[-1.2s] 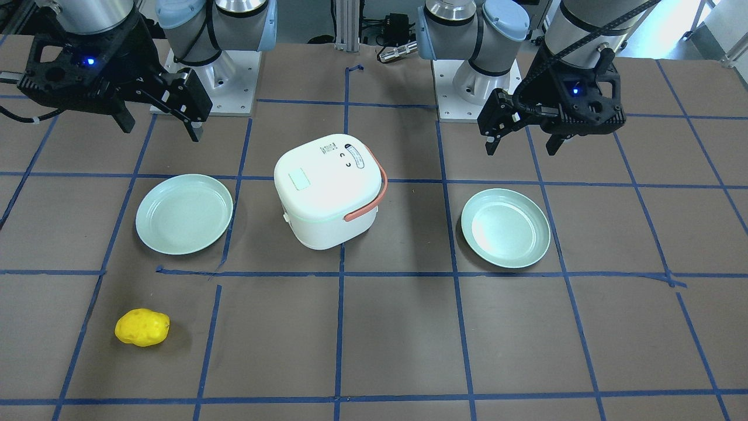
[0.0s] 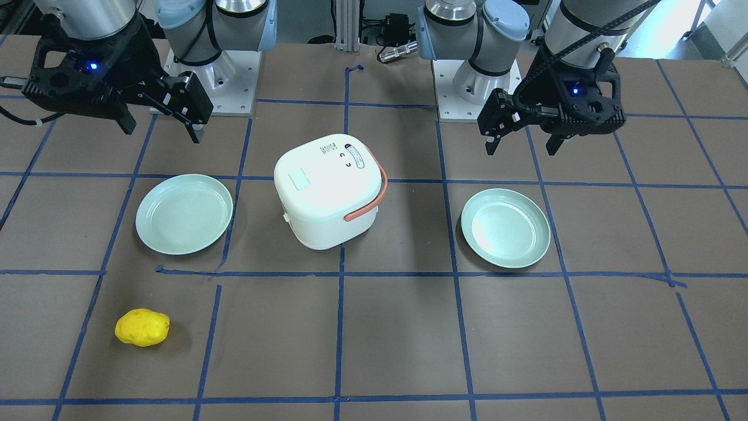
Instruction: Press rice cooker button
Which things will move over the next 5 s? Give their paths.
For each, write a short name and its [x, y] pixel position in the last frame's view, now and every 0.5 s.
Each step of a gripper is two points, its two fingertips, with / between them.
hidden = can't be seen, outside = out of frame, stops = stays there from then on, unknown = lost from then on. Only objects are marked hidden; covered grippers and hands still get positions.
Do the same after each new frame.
robot's right gripper: [196, 139]/[134, 130] [197, 140]/[135, 131] [197, 141]/[135, 132] [199, 144]/[141, 136] [216, 149]/[199, 148] [261, 155]/[261, 155] [290, 162]/[290, 162] [293, 169]/[293, 169] [295, 177]/[295, 177] stops

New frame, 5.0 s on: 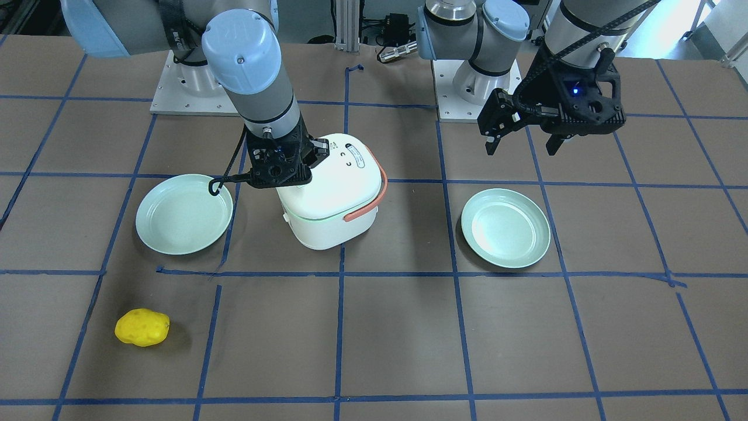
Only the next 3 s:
robot's right gripper: [299, 176]/[299, 176] [308, 168]/[293, 169] [294, 149]/[236, 150] [205, 169]/[143, 165] [160, 164]/[97, 154] [160, 154]/[97, 144] [160, 153]/[97, 143]

